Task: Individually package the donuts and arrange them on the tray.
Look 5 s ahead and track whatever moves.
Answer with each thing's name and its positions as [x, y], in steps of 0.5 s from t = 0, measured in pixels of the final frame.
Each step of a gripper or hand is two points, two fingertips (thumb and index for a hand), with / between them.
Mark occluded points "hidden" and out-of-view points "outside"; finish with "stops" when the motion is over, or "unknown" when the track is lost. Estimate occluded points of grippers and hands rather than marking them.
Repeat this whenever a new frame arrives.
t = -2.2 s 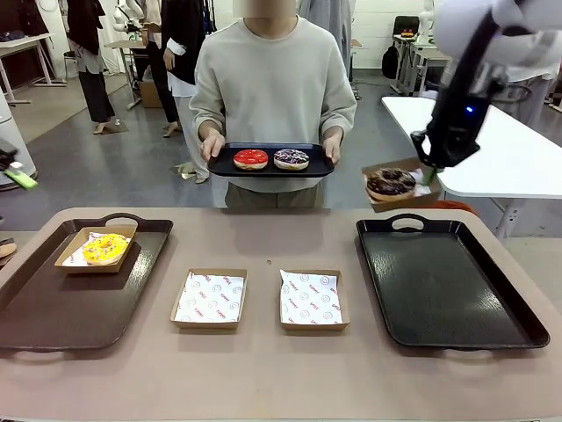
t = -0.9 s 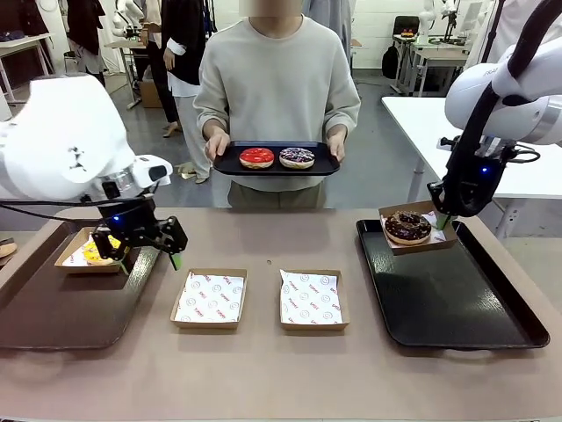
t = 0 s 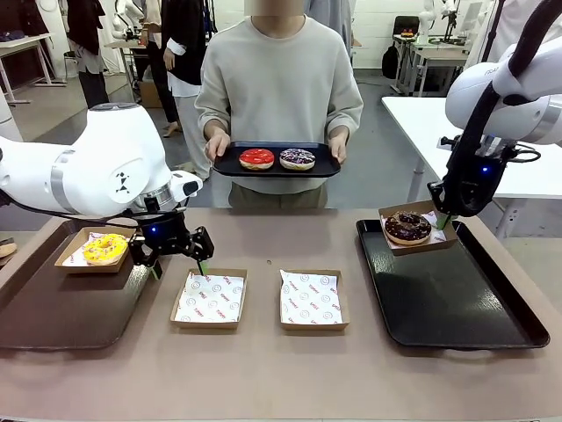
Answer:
chocolate donut with nuts: [407, 228] [407, 228] [407, 235] [406, 241] stops
paper-lined cardboard box: [418, 227] [418, 227] [417, 235] [415, 241] [412, 240] [411, 239] [411, 239] [413, 240] stops
robot's left gripper: [204, 273]/[162, 277] [202, 272]/[160, 277] [194, 282]/[152, 284] [197, 290]/[155, 291] [202, 293]/[161, 293] [202, 292]/[160, 292] [202, 292]/[161, 293] [192, 297]/[175, 297] [187, 296]/[182, 296] stops
robot's right gripper: [441, 228]/[441, 228] [442, 228]/[441, 228] [439, 232]/[439, 231] [439, 242]/[438, 242] [437, 241]/[436, 240] [433, 241]/[433, 241] [433, 240]/[433, 240] [453, 239]/[420, 232] [453, 240]/[420, 233] [457, 239]/[421, 233] [457, 235]/[421, 229]

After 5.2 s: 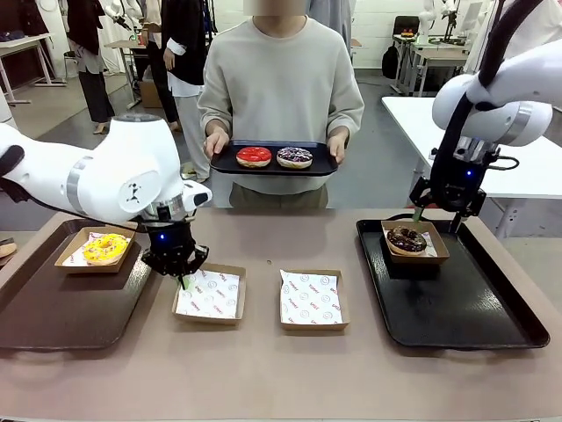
paper-lined cardboard box: [210, 294] [210, 250] [210, 206] [218, 207] stops
red glazed donut: [254, 156] [253, 156] [253, 155] [254, 157] [254, 154] [251, 164] [234, 193] [226, 207] stops
dark donut with drizzle and sprinkles: [294, 157] [294, 157] [294, 156] [293, 157] [293, 157] [293, 157] [294, 159] [293, 159] [288, 161] stops
small black serving tray: [274, 158] [274, 157] [273, 156] [274, 157] [274, 157] [273, 156] [274, 158] [273, 159] [269, 161] stops
hand on the left: [216, 153]/[210, 158] [217, 149]/[209, 156] [219, 145]/[208, 155] [236, 136]/[254, 129] [244, 160]/[274, 159] [234, 165]/[273, 167] [210, 192]/[258, 199] [213, 179]/[249, 184] [217, 158]/[229, 162] [209, 152]/[202, 161] [210, 152]/[203, 160]
hand on the right: [332, 156]/[338, 163] [332, 155]/[338, 161] [332, 154]/[337, 160] [332, 154]/[337, 161] [332, 155]/[337, 162] [331, 155]/[337, 162] [331, 156]/[336, 163] [331, 156]/[336, 163] [326, 158]/[332, 165] stops
robot's left gripper: [185, 287]/[184, 287] [177, 236]/[177, 236] [184, 200]/[184, 200] [196, 199]/[196, 199] stops
robot's right gripper: [452, 230]/[416, 222] [453, 210]/[425, 185] [530, 230]/[523, 192] outside stops

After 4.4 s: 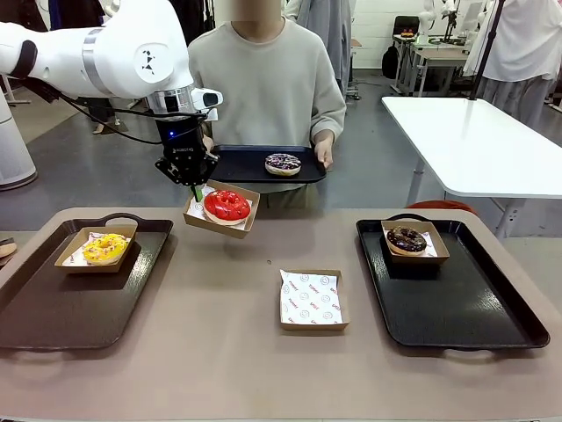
paper-lined cardboard box: [221, 208] [221, 208] [201, 208] [142, 218] [94, 246] [79, 272] [76, 275] [75, 277] [66, 285] [55, 295] [57, 298]
red glazed donut: [227, 207] [227, 207] [209, 207] [156, 217] [110, 245] [95, 271] [92, 274] [91, 276] [82, 284] [71, 295] [73, 298]
dark donut with drizzle and sprinkles: [283, 164] [284, 162] [290, 161] [298, 160] stops
small black serving tray: [263, 164] [265, 163] [270, 162] [277, 161] stops
hand on the left: [209, 152]/[202, 161] [210, 152]/[203, 160] [213, 153]/[206, 160] [219, 154]/[212, 160] stops
hand on the right: [321, 161]/[327, 167] [323, 159]/[329, 166] [329, 158]/[335, 165] [337, 158]/[343, 164] stops
robot's left gripper: [198, 199]/[198, 199] [198, 199]/[198, 199] [189, 197]/[189, 197] [108, 206]/[107, 206] [67, 234]/[67, 234] [55, 263]/[54, 263] [53, 265]/[53, 265] [54, 265]/[53, 265] [45, 273]/[44, 273] [28, 285]/[27, 285] [33, 290]/[32, 290]
robot's right gripper: outside outside outside [510, 186]/[500, 143] [442, 193]/[412, 167] [408, 233]/[371, 217] [408, 232]/[372, 215] [407, 233]/[371, 215] [388, 236]/[347, 226] [378, 240]/[334, 237] [369, 260]/[325, 255]

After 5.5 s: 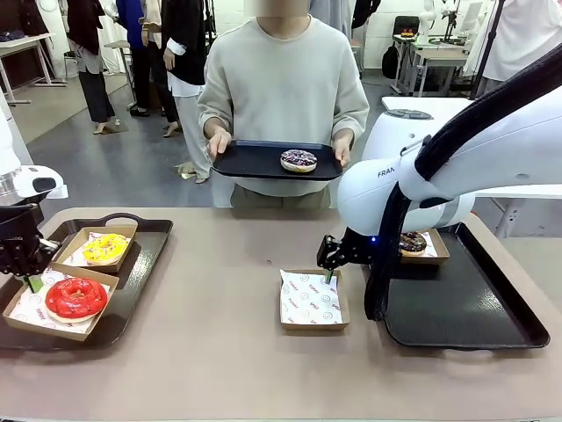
paper-lined cardboard box: [61, 301] [61, 301] [61, 300] [75, 296] [82, 297] [83, 300] [83, 301] [83, 305] stops
red glazed donut: [76, 300] [76, 300] [76, 300] [90, 296] [96, 296] [97, 299] [97, 300] [97, 303] stops
robot's left gripper: [35, 291]/[34, 291] [35, 291]/[34, 291] [35, 290]/[35, 290] [49, 286]/[48, 286] [58, 290]/[58, 290] [59, 293]/[58, 293] [59, 292]/[58, 292] [68, 290]/[49, 290] [75, 290]/[42, 290] [81, 287]/[34, 287] [80, 283]/[34, 286]
robot's right gripper: [371, 287]/[328, 281] [370, 289]/[328, 282] [369, 293]/[327, 287] [367, 302]/[324, 296] [361, 306]/[319, 301] [361, 307]/[319, 302] [351, 307]/[325, 304] [346, 309]/[329, 307] [337, 308]/[337, 308] [339, 307]/[338, 307] [338, 302]/[338, 302]

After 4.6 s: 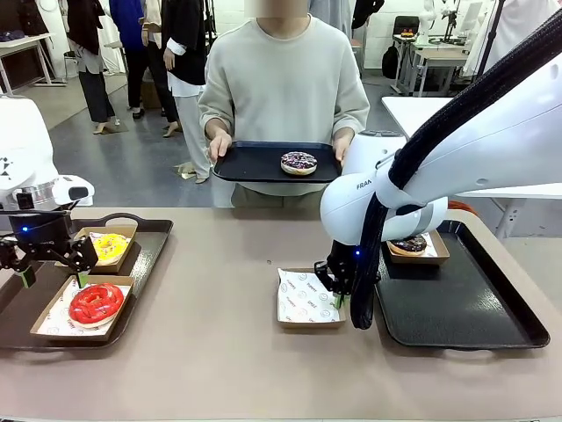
paper-lined cardboard box: [311, 298] [309, 290] [305, 246] [299, 219] [293, 193] [289, 186] [289, 186] [289, 186] [290, 187] [290, 187] [303, 194]
dark donut with drizzle and sprinkles: [299, 164] [297, 163] [295, 162] [291, 160] [287, 159] [286, 147] [280, 143] [282, 155] [286, 172] [289, 185] [301, 192]
small black serving tray: [278, 163] [276, 161] [275, 161] [272, 160] [270, 160] [269, 157] [272, 158] [272, 160] [272, 161] [270, 163] [264, 166]
hand on the left: [221, 156]/[214, 162] [220, 152]/[213, 158] [228, 152]/[226, 157] [249, 157]/[259, 158] [271, 163]/[293, 158] [274, 152]/[302, 142] [266, 154]/[294, 135] [257, 154]/[283, 135] [248, 152]/[271, 137] [234, 152]/[247, 145] [208, 160]/[200, 166]
hand on the right: [338, 160]/[344, 167] [336, 159]/[342, 166] [336, 159]/[342, 166] outside outside outside [334, 156]/[339, 163] [333, 156]/[339, 163] [333, 157]/[338, 164] [332, 159]/[337, 166] [326, 161]/[332, 168]
robot's left gripper: [81, 287]/[33, 287] [77, 277]/[33, 283] [8, 246]/outside outside outside stops
robot's right gripper: [339, 306]/[338, 306] [338, 296]/[338, 296] [339, 238]/[338, 238] [334, 198]/[333, 198] [322, 189]/[322, 189] stops

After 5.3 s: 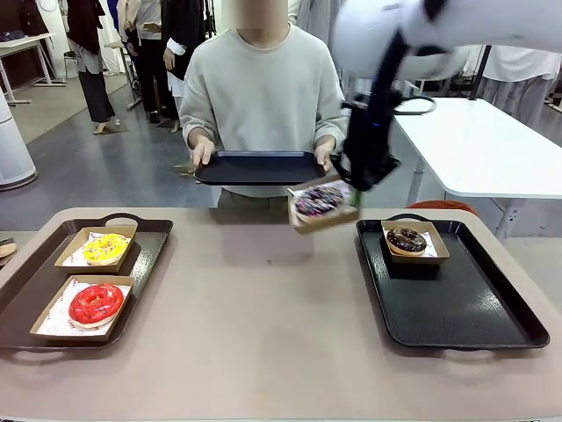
paper-lined cardboard box: [323, 204] [401, 253] [413, 271] [412, 279] [415, 280] [423, 285] [425, 290] [425, 294] stops
dark donut with drizzle and sprinkles: [319, 203] [393, 256] [405, 274] [404, 281] [408, 282] [417, 287] [418, 294] [418, 297] stops
small black serving tray: [260, 168] [263, 164] [303, 157] [351, 144] [388, 136] [422, 136] [446, 140] [462, 146] [474, 154] [484, 161] [484, 161]
hand on the left: [205, 163]/[196, 167] [206, 159]/[198, 164] [247, 158]/[241, 165] [310, 149]/[308, 158] [372, 147]/[368, 155] [436, 154]/[425, 161] [461, 156]/[453, 162] [473, 159]/[470, 167] [484, 166]/[483, 173] [492, 171]/[494, 178] [494, 171]/[496, 178]
hand on the right: [321, 164]/[328, 170] [323, 159]/[330, 165] [346, 146]/[357, 150] [370, 127]/[386, 129] [389, 120]/[403, 120] [406, 122]/[419, 120] [420, 125]/[432, 125] [432, 129]/[444, 130] [443, 135]/[454, 135] [451, 140]/[463, 139] [451, 140]/[462, 139]
robot's right gripper: [351, 200]/[350, 200] [431, 253]/[430, 253] [444, 279]/[444, 279] [442, 282]/[442, 282] [442, 281]/[442, 281] [454, 285]/[453, 285] [460, 295]/[451, 294] [466, 295]/[443, 292] [476, 290]/[437, 286] [488, 273]/[450, 268] outside/[558, 231]

